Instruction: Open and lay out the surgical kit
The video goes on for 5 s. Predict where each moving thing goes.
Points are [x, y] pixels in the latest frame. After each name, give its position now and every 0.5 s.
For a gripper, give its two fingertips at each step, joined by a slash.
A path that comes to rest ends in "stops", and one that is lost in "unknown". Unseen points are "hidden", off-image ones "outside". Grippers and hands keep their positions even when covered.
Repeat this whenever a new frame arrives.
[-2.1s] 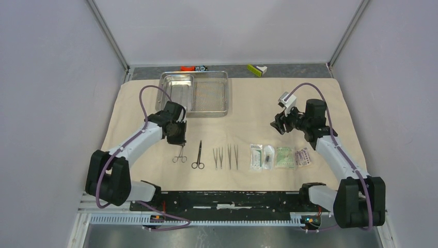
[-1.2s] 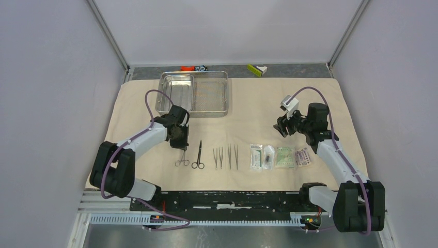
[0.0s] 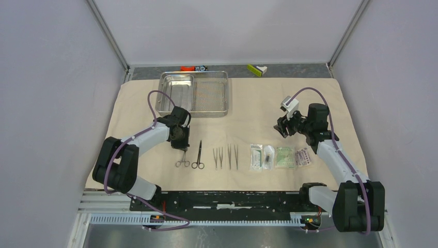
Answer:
robot's left gripper: [186, 149]/[186, 149] [186, 149]/[186, 149] [187, 150]/[187, 150] [186, 150]/[187, 150] [186, 150]/[186, 150] [184, 150]/[186, 150] [185, 149]/[185, 149] [185, 149]/[185, 149] [180, 144]/[190, 145] [174, 102]/[193, 105] [167, 80]/[183, 83]
robot's right gripper: [274, 126]/[281, 118] [274, 126]/[281, 118] [274, 126]/[281, 118] [274, 127]/[281, 118] [273, 127]/[281, 119] [273, 127]/[281, 119] [273, 127]/[281, 119] [273, 127]/[281, 119] [273, 128]/[281, 119] [273, 119]/[284, 107] [273, 119]/[286, 105]

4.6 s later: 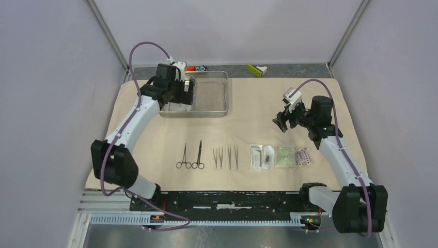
robot's left gripper: [173, 97]/[192, 99] [168, 78]/[184, 81] [173, 77]/[184, 79] [169, 84]/[177, 85] [171, 84]/[178, 84] [170, 83]/[178, 84] [172, 82]/[175, 82] [173, 82]/[173, 82] [173, 78]/[173, 78] [170, 75]/[174, 75] [168, 80]/[174, 80]

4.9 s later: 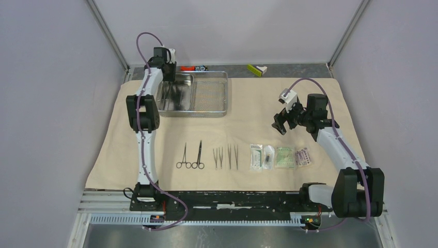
robot's left gripper: [169, 80]/[174, 80] [168, 79]/[176, 80] [166, 84]/[175, 84] [165, 85]/[174, 85] [169, 85]/[171, 85] [168, 85]/[173, 85] [164, 85]/[172, 86] stops

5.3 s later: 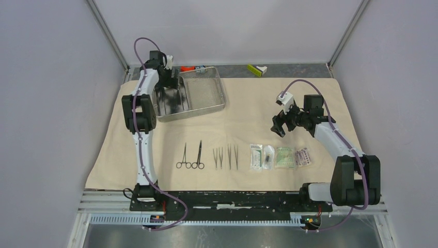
robot's left gripper: [162, 87]/[177, 88] [161, 88]/[176, 89] [160, 92]/[176, 93] [162, 95]/[178, 97] [142, 94]/[158, 94] [150, 105]/[160, 104] [154, 102]/[157, 102] [148, 95]/[157, 96] [149, 84]/[161, 86] [173, 88]/[179, 89] [173, 91]/[177, 92]

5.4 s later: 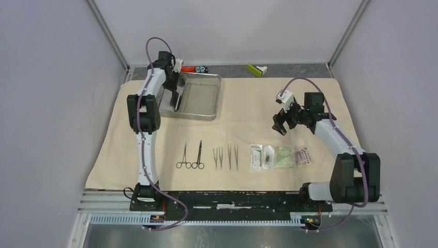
robot's left gripper: [174, 91]/[176, 91] [176, 87]/[176, 87] [177, 86]/[177, 86] [176, 80]/[176, 80] [176, 79]/[176, 79] [175, 90]/[179, 91] [177, 90]/[178, 90] [177, 86]/[178, 86] [176, 84]/[181, 85] stops

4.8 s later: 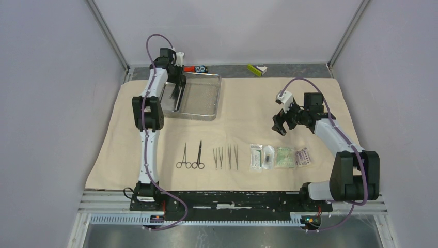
slim metal scalpel handle: [175, 92] [175, 91] [175, 91] [176, 91] [174, 85] [171, 93] [168, 113] [166, 134] [165, 146] [167, 147] [167, 150]
robot's left gripper: [178, 83]/[182, 84] [179, 82]/[181, 83] [181, 82]/[181, 82] [181, 84]/[181, 84] [179, 78]/[179, 78] [176, 77]/[176, 77] [175, 98]/[175, 98] [168, 124]/[168, 124] [168, 131]/[168, 131] [170, 134]/[170, 134] [169, 142]/[169, 142]
robot's right gripper: [272, 128]/[283, 114] [274, 128]/[285, 115] [274, 128]/[285, 115] [274, 128]/[284, 115] [273, 127]/[283, 115] [262, 113]/[273, 100] [261, 113]/[273, 99] [261, 121]/[273, 107] stops

